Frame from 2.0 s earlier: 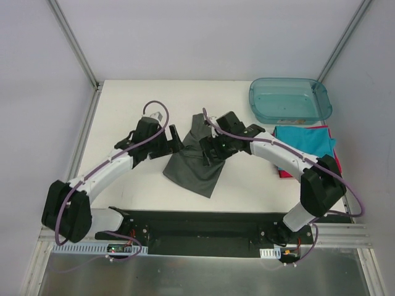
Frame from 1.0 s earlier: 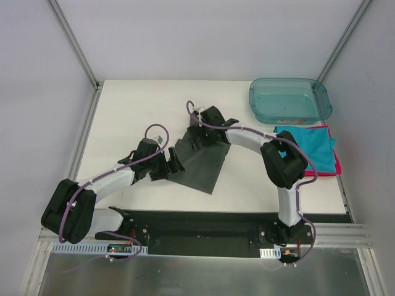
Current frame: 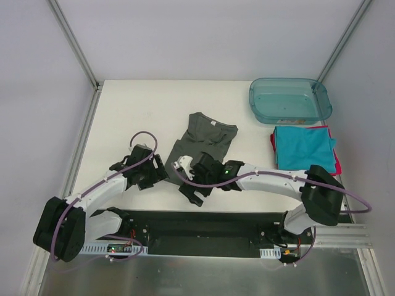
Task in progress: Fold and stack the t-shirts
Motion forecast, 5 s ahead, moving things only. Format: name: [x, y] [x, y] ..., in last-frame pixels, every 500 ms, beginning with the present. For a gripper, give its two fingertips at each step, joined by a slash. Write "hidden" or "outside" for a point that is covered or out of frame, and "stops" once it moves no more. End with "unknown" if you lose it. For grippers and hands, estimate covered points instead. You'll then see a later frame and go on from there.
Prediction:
dark grey t-shirt: [201, 153] [201, 153] [201, 153] [201, 153] [197, 159] [181, 182] [184, 183] [196, 174] [206, 170] [211, 172] [213, 173]
robot's left gripper: [154, 184]/[168, 177] [163, 178]/[166, 177] [164, 178]/[164, 178] [163, 177]/[163, 177] [157, 173]/[157, 173] [142, 161]/[142, 161] [163, 151]/[163, 151] [186, 138]/[186, 138] [207, 134]/[207, 134] [214, 142]/[214, 142] [210, 143]/[226, 142]
robot's right gripper: [191, 200]/[201, 182] [199, 200]/[208, 183] [199, 203]/[206, 188] [204, 196]/[207, 188] [198, 199]/[198, 199] [171, 209]/[171, 209] [192, 198]/[192, 198] [215, 185]/[215, 185] [232, 178]/[232, 178] [236, 183]/[236, 182] [236, 185]/[253, 184]

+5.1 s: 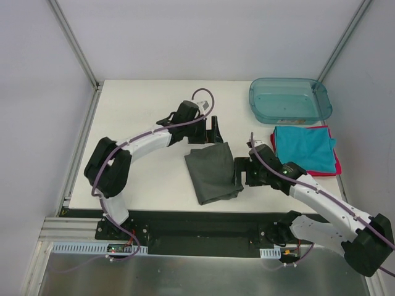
robot's left gripper: [207, 142]/[223, 141] [198, 156]/[215, 155] [187, 170]/[204, 164] [180, 179]/[197, 172] [182, 164]/[200, 157] [187, 167]/[203, 161] [176, 159]/[193, 154] [183, 178]/[193, 175] [194, 177]/[194, 177] [194, 183]/[194, 183] [187, 184]/[192, 182]
robot's right gripper: [233, 181]/[252, 180] [214, 185]/[232, 186] [215, 168]/[233, 169] [218, 158]/[235, 155] [207, 192]/[220, 191] [210, 189]/[226, 188] [230, 166]/[249, 168] [227, 180]/[247, 182] [224, 178]/[243, 180] [223, 177]/[241, 180] [222, 180]/[239, 180]

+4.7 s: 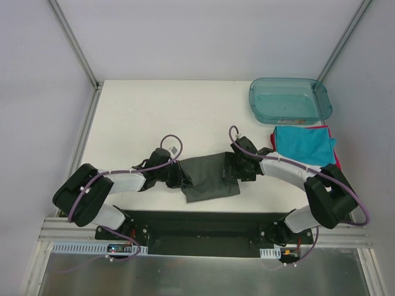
dark grey t-shirt: [210, 177] [208, 178] [208, 178] [207, 178] [206, 178] [207, 178] [226, 171] [259, 157] [278, 145] [291, 137] [297, 138]
robot's left gripper: [190, 184]/[192, 184] [183, 183]/[193, 180] [169, 185]/[185, 179] [168, 184]/[186, 178] [168, 184]/[185, 177] [167, 183]/[184, 177] [160, 182]/[178, 175] [154, 182]/[173, 175] stops
robot's right gripper: [223, 178]/[241, 180] [222, 180]/[238, 181] [219, 181]/[236, 181] [217, 176]/[236, 177] [214, 174]/[233, 175] [215, 174]/[220, 174] [239, 161]/[239, 161] [273, 147]/[273, 146] [285, 135]/[286, 135] [300, 124]/[300, 124] [307, 124]/[308, 124]

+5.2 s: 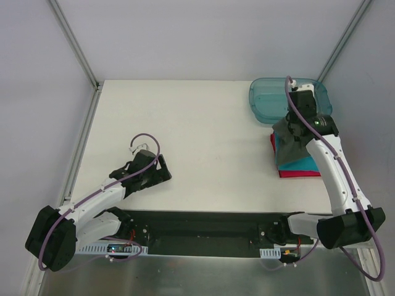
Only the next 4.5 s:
dark grey t-shirt: [296, 141] [298, 145] [300, 148] [302, 148] stops
robot's left gripper: [151, 182]/[170, 175] [150, 182]/[169, 175] [150, 182]/[168, 175] [150, 182]/[168, 175] [149, 182]/[168, 174] [150, 181]/[168, 174] [150, 179]/[169, 172] [151, 179]/[169, 172] [149, 178]/[167, 171] [126, 172]/[144, 164]
robot's right gripper: [306, 128]/[307, 128] [311, 137]/[312, 137] [313, 145]/[324, 146] [321, 135]/[343, 144] [303, 134]/[322, 146] [302, 141]/[320, 153] [312, 133]/[331, 147] [307, 154]/[324, 169] [308, 137]/[327, 152] [287, 155]/[306, 164]

